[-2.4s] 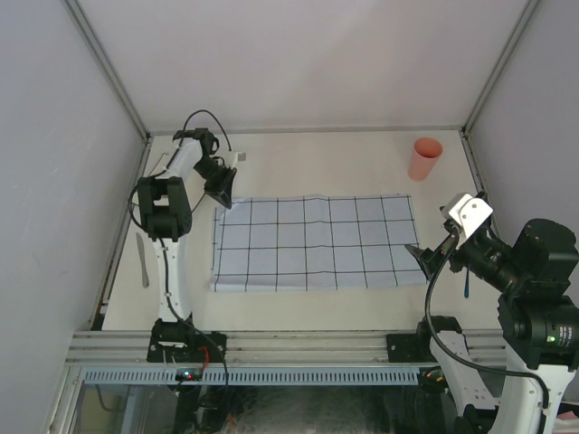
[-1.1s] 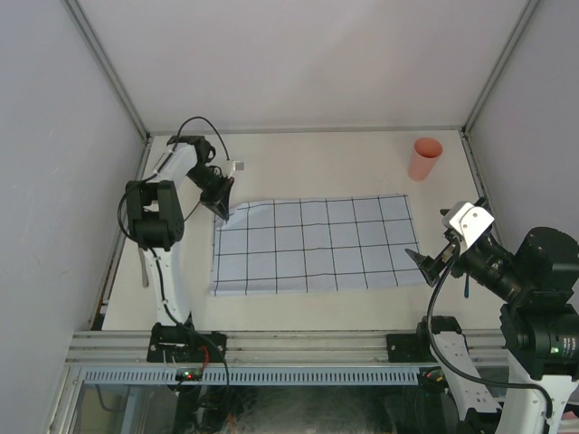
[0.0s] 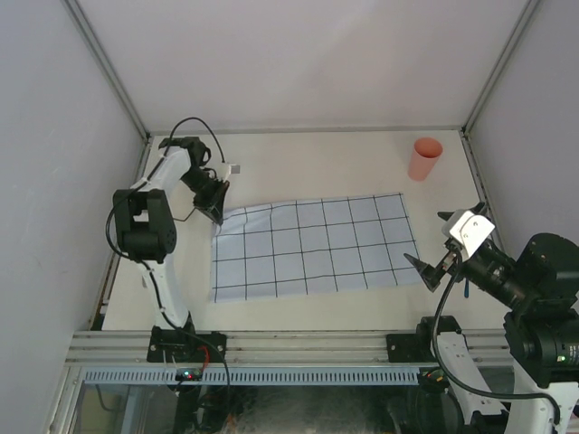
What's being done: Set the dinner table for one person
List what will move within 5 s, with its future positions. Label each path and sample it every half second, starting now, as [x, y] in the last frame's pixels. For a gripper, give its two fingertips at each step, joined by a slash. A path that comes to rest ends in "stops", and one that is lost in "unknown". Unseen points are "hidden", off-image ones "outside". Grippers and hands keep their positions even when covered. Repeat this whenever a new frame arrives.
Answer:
robot's left gripper: [222, 223]/[222, 223] [214, 215]/[218, 216] [207, 208]/[216, 211] [208, 208]/[224, 219] [216, 226]/[226, 244] [223, 237]/[231, 260] [228, 232]/[236, 257] [232, 233]/[238, 258] [234, 230]/[240, 254] [235, 226]/[241, 249] [236, 222]/[241, 245]
robot's right gripper: [406, 251]/[438, 213] [406, 248]/[438, 211] [403, 251]/[434, 214] [394, 241]/[420, 207] [378, 233]/[396, 202] [371, 242]/[377, 216] [366, 248]/[366, 222] [367, 246]/[366, 221] [368, 246]/[367, 221] [368, 244]/[369, 219] [372, 240]/[374, 216]

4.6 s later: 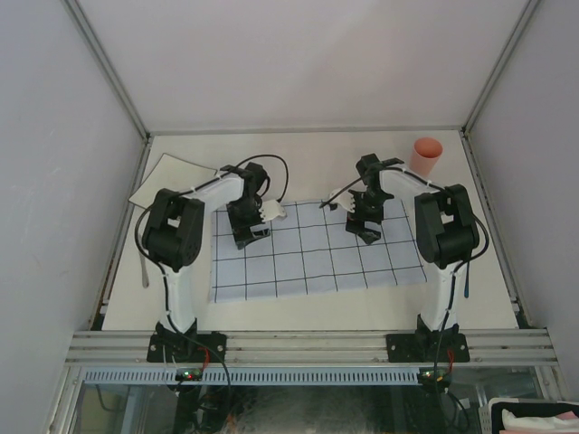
robot's left gripper: [235, 225]/[241, 248] [236, 220]/[242, 244] [239, 214]/[244, 236] [249, 213]/[254, 236] [261, 221]/[264, 245] [261, 220]/[264, 244] [260, 220]/[263, 244] [218, 187]/[237, 212] [174, 211]/[202, 232] [169, 226]/[199, 244] [163, 229]/[194, 246]
robot's right gripper: [369, 243]/[370, 218] [372, 240]/[374, 216] [372, 242]/[374, 218] [369, 246]/[370, 221] [369, 247]/[369, 222] [370, 252]/[369, 227] [369, 262]/[368, 237] [335, 260]/[333, 229] [299, 272]/[293, 246] [287, 281]/[280, 255] [273, 270]/[269, 244]

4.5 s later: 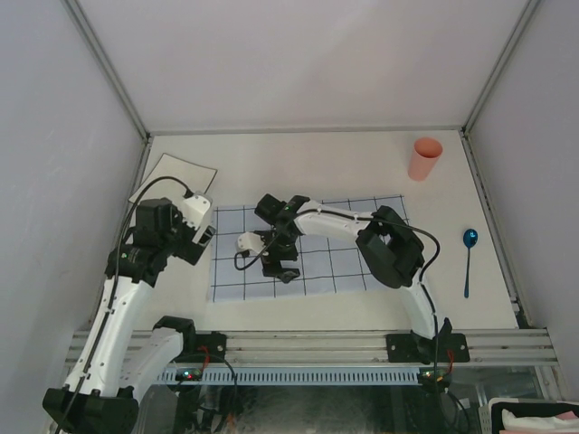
robot's right gripper: [286, 281]/[280, 254] [273, 270]/[268, 243] [274, 270]/[270, 244] [277, 271]/[271, 244] [282, 271]/[277, 244] [282, 272]/[276, 245] [281, 275]/[275, 248] [281, 277]/[274, 250] [281, 277]/[274, 250] [285, 261]/[282, 232] [318, 237]/[324, 204]

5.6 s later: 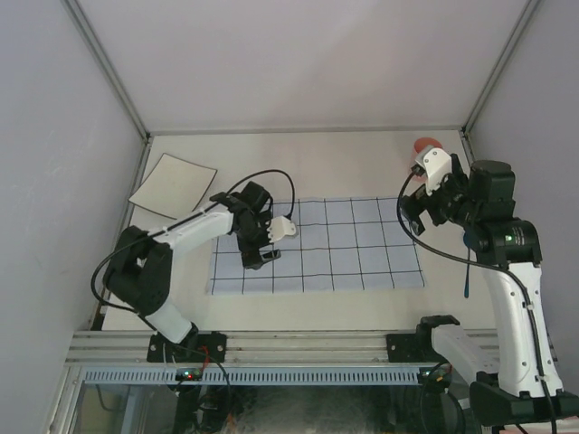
robot's left gripper: [253, 240]/[258, 267] [270, 242]/[273, 267] [272, 244]/[274, 269] [272, 243]/[274, 268] [272, 241]/[274, 266] [273, 238]/[275, 263] [272, 234]/[275, 259] [272, 234]/[275, 259] [283, 211]/[288, 237] [179, 165]/[211, 184] [137, 208]/[173, 218]
robot's right gripper: [403, 211]/[433, 184] [420, 227]/[456, 203] [422, 229]/[457, 205] [423, 234]/[459, 209] [424, 236]/[460, 210] [424, 238]/[460, 213] [424, 239]/[461, 214] [424, 240]/[461, 214] [419, 237]/[456, 213] [438, 225]/[484, 217] [439, 229]/[483, 230]

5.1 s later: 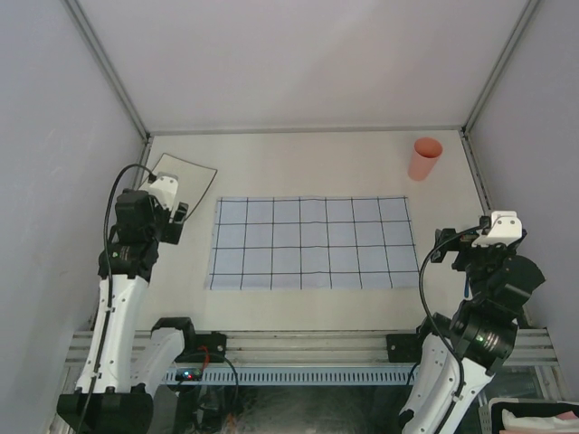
robot's left gripper: [134, 215]/[170, 223] [139, 222]/[169, 232] [139, 210]/[164, 226] [152, 223]/[167, 243] [157, 217]/[168, 241] [151, 203]/[158, 228] [158, 195]/[161, 215] [163, 205]/[163, 205] [163, 205]/[163, 205] [167, 208]/[167, 208] [169, 207]/[170, 208]
robot's right gripper: [440, 229]/[484, 230] [443, 211]/[484, 210] [442, 210]/[484, 204] [440, 222]/[482, 215] [439, 223]/[480, 219] [439, 222]/[480, 219] [439, 221]/[480, 219] [437, 221]/[478, 218] stops

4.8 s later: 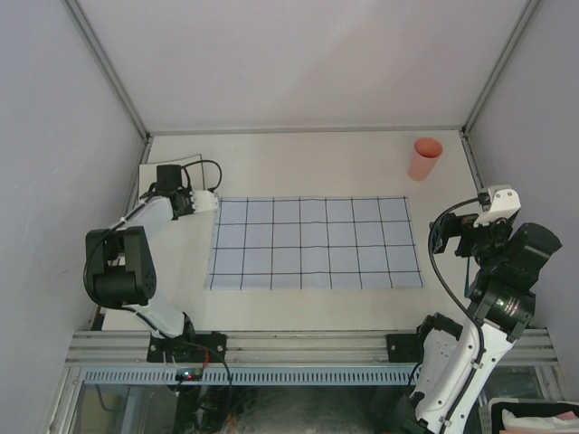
robot's left gripper: [169, 206]/[169, 206] [170, 206]/[174, 223] [171, 195]/[181, 219] [172, 193]/[183, 217] [175, 183]/[186, 206] [174, 180]/[184, 199] [181, 188]/[185, 198] [184, 195]/[185, 198] stops

